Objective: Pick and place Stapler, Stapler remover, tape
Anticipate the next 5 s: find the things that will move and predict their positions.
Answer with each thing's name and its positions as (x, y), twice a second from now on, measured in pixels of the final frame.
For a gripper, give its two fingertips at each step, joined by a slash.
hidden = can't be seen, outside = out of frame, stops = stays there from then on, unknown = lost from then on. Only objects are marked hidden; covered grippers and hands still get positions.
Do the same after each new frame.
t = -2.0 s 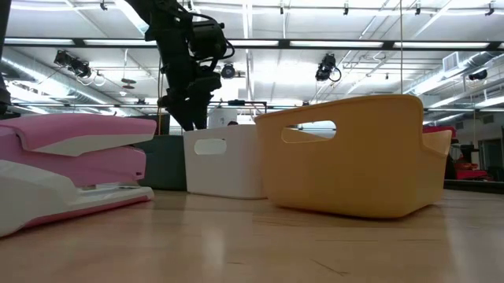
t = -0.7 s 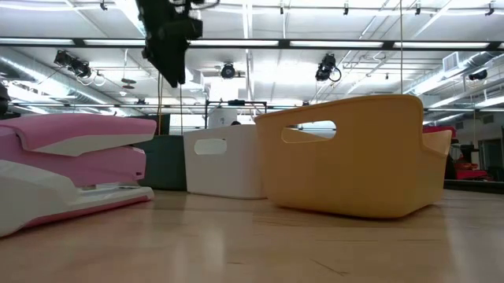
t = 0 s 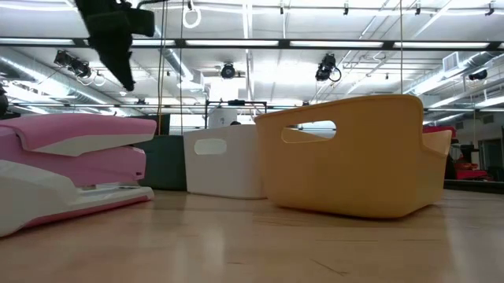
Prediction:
robot's left gripper: (132, 89)/(132, 86) (111, 113)/(94, 110) (106, 120)/(81, 120) (112, 130)/(88, 130) (114, 137)/(86, 137) (111, 143)/(80, 143) (105, 160)/(73, 161) (102, 171)/(70, 172) (95, 170)/(72, 170) (91, 170)/(74, 170) (89, 168)/(71, 168)

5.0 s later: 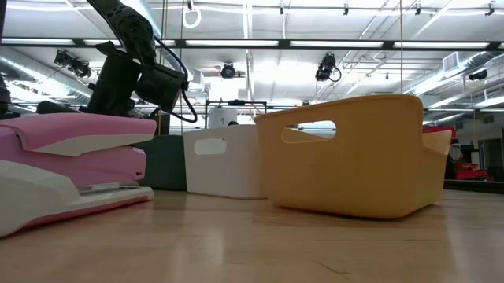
small gray stapler: hidden hidden hidden hidden (135, 112) (168, 87) (209, 53) (241, 20) (262, 3) (265, 20) (265, 68)
robot's left gripper: (89, 168)/(71, 168) (90, 157)/(72, 155) (62, 142)/(42, 138) (84, 131)/(68, 128) (130, 111)/(120, 110) (166, 85)/(160, 84) (206, 51)/(203, 44) (250, 9)/outside (260, 0)/outside (260, 25)/(258, 8) (260, 69)/(257, 58)

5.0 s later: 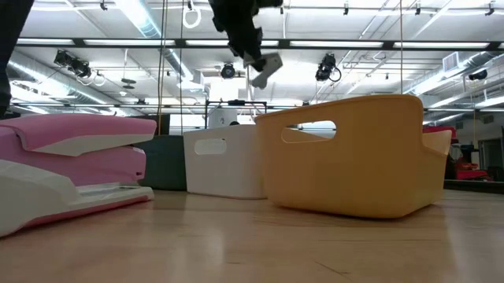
robot's left gripper: (260, 69)/(257, 58) (262, 105)/(260, 99) (262, 136)/(260, 132) (264, 135)/(261, 130) (259, 129)/(255, 120) (251, 85)/(246, 69) (249, 66)/(239, 53) (231, 36)/(225, 30) outside outside outside

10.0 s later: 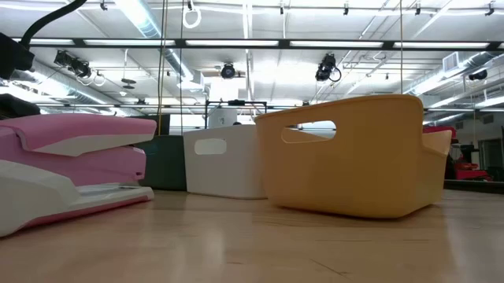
pale green staple remover: hidden hidden hidden hidden (5, 102) (113, 58) (175, 54) (218, 63) (235, 90) (235, 114) hidden
robot's left gripper: outside outside outside outside outside (109, 67)/(103, 62) (183, 31)/(180, 28) (218, 49)/(216, 46) (227, 96)/(226, 95) (223, 131)/(221, 131) (225, 133)/(222, 133)

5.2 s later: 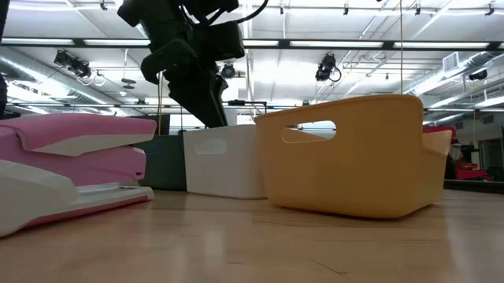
pink and white stapler: (67, 169) (67, 169) (67, 169) (67, 169) (67, 169) (67, 169) (67, 169) (66, 168) (71, 165) (80, 160) (84, 74)
robot's left gripper: (227, 133)/(223, 133) (247, 94)/(244, 91) (241, 48)/(232, 40) (170, 17)/(137, 6) (175, 19)/(109, 5) (138, 70)/(60, 65) (131, 131)/(60, 132) (124, 154)/(56, 154) (110, 155)/(65, 154) (143, 136)/(103, 139) (151, 86)/(108, 87)

